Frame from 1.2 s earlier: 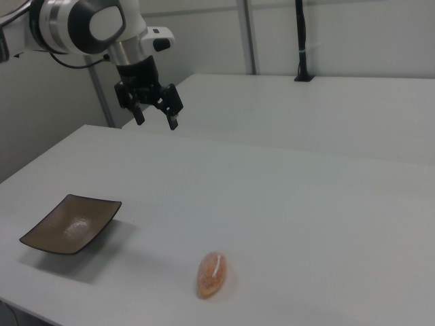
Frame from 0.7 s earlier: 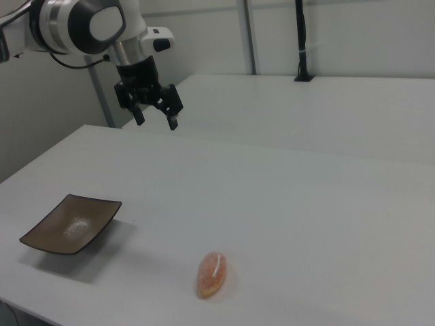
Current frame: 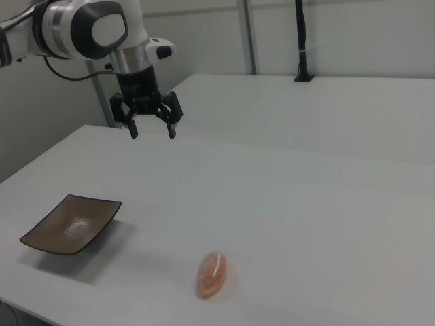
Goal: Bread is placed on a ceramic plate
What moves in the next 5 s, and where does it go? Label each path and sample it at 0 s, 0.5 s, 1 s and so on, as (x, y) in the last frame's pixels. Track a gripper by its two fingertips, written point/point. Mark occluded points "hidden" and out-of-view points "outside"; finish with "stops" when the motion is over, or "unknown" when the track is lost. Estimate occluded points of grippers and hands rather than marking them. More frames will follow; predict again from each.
oval bread roll: (211, 274) (211, 274) (211, 274) (211, 274) (212, 274) (213, 274) (213, 274) (195, 232) (173, 184) (132, 177) (92, 170)
gripper: (172, 138)/(138, 138) (173, 157)/(137, 156) (195, 205)/(161, 203) (223, 247)/(189, 247) (231, 266)/(197, 267) (230, 275)/(200, 275) (221, 277)/(211, 277) (213, 253)/(205, 254) (179, 189)/(171, 189) (140, 175)/(130, 175) (97, 174)/(89, 174)

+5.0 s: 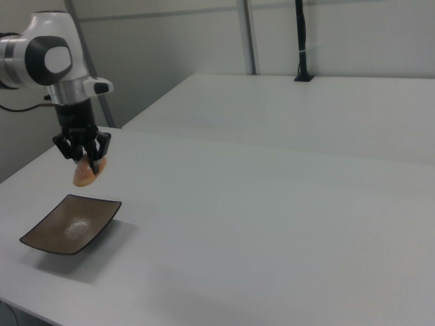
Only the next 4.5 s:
oval bread roll: (90, 170) (82, 193) (75, 217) (73, 226) stops
gripper: (96, 174)/(87, 174) (79, 188)/(72, 187) (72, 222)/(65, 221) (78, 233)/(71, 232) (85, 229)/(62, 228) (86, 206)/(62, 203) (101, 155)/(78, 151) (120, 142)/(100, 135) (147, 140)/(121, 133) (162, 138)/(128, 134)

